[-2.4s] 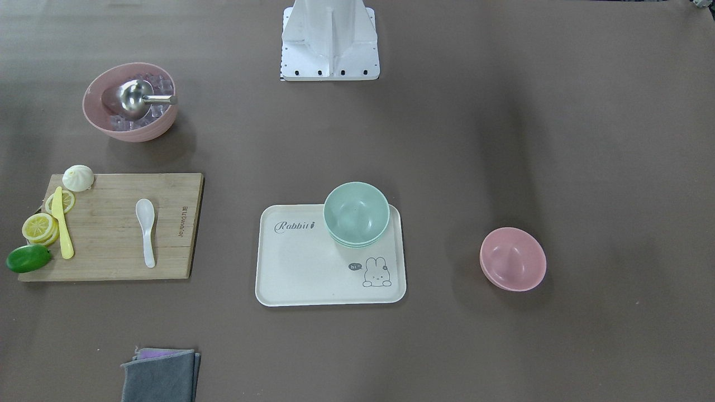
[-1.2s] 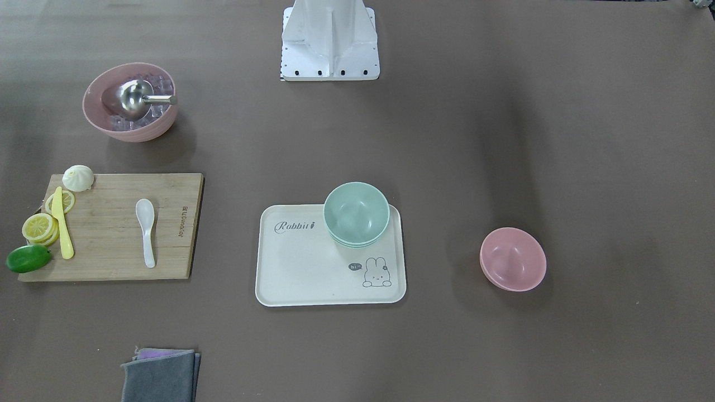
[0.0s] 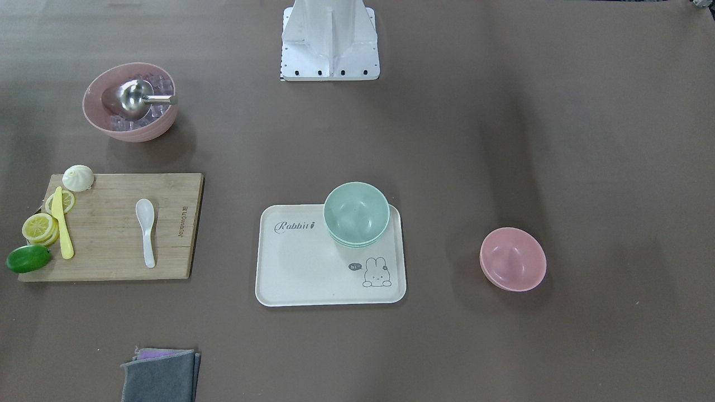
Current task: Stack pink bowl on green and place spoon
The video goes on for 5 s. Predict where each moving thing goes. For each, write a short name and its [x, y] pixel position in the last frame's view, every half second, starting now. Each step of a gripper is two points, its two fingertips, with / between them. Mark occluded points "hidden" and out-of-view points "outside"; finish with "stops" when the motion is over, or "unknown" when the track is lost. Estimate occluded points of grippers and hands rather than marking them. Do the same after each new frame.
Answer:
robot's left gripper: outside outside outside outside outside outside outside/[674, 201] [646, 221]/[604, 219] [580, 253]/[542, 252] [564, 260]/[529, 259] [546, 261]/[535, 260]

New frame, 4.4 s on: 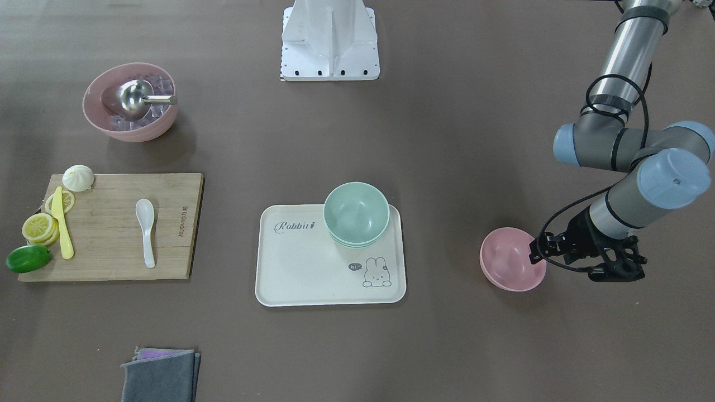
small pink bowl: [513, 259] [518, 255] [523, 252] [529, 247] [535, 238] [533, 237] [530, 238] [529, 238] [529, 238] [506, 234] [453, 224]
white soup spoon: [146, 228] [146, 228] [146, 228] [146, 228] [146, 228] [146, 228] [146, 228] [145, 228] [144, 229] [133, 231] [109, 237]
robot's left gripper: [565, 260]/[531, 259] [549, 261]/[533, 260] [537, 256]/[535, 256] [561, 244]/[559, 244] [564, 234]/[562, 234] [561, 235]/[559, 235] [558, 235]/[557, 235] [558, 235]/[557, 235] [558, 235]/[557, 235] [554, 235]/[553, 235] [493, 225]/[491, 225]
robot's right gripper: outside outside outside outside [75, 230]/[25, 234] [141, 247]/[93, 256] [162, 244]/[118, 254] [167, 241]/[129, 250] [163, 242]/[141, 247] [149, 247]/[141, 249] [121, 253]/[113, 255]

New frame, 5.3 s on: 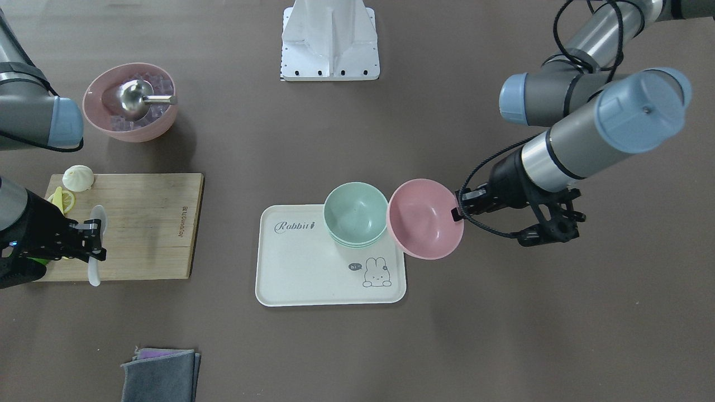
small pink bowl: [426, 219] [376, 205] [366, 203] [361, 202] [360, 205] [359, 207] stops
white soup spoon: [96, 240] [80, 242] [74, 242] [69, 242] [113, 234] [158, 226] [204, 217] [285, 210] [325, 212] [354, 215] [356, 219]
robot's left gripper: [456, 216]/[454, 216] [406, 203]/[404, 203] [393, 200]/[392, 200] [390, 202]/[389, 202] [390, 205]/[387, 205] [413, 202]/[378, 201] [529, 216]/[493, 217] [655, 221]/[616, 216] [665, 217]/[627, 212] stops
robot's right gripper: [107, 257]/[98, 259] [88, 260]/[79, 262] [80, 260]/[71, 262] [79, 260]/[70, 262] [78, 260]/[69, 262] [85, 257]/[76, 259] [199, 238]/[191, 239] [307, 223]/[299, 224] [357, 220]/[349, 221] [366, 225]/[358, 226] [370, 222]/[347, 225]

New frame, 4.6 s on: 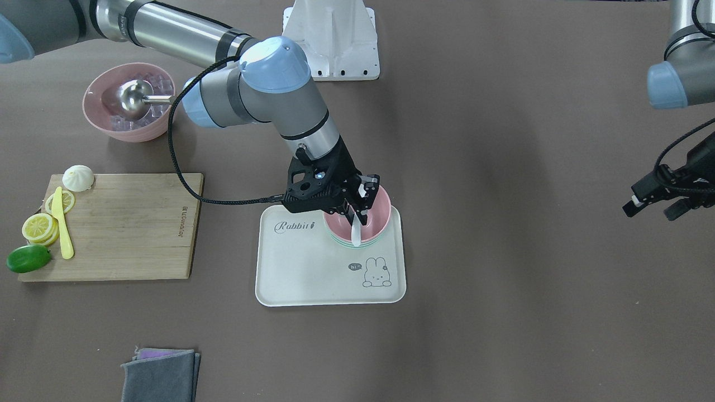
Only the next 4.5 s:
robot's left gripper: [665, 218]/[626, 214] [665, 218]/[627, 214] [678, 220]/[639, 216] outside outside outside outside outside outside outside
robot's right gripper: [366, 225]/[358, 226] [371, 221]/[345, 225] [358, 217]/[313, 224] [228, 245]/[183, 254] [65, 245]/[12, 255] outside outside outside outside outside

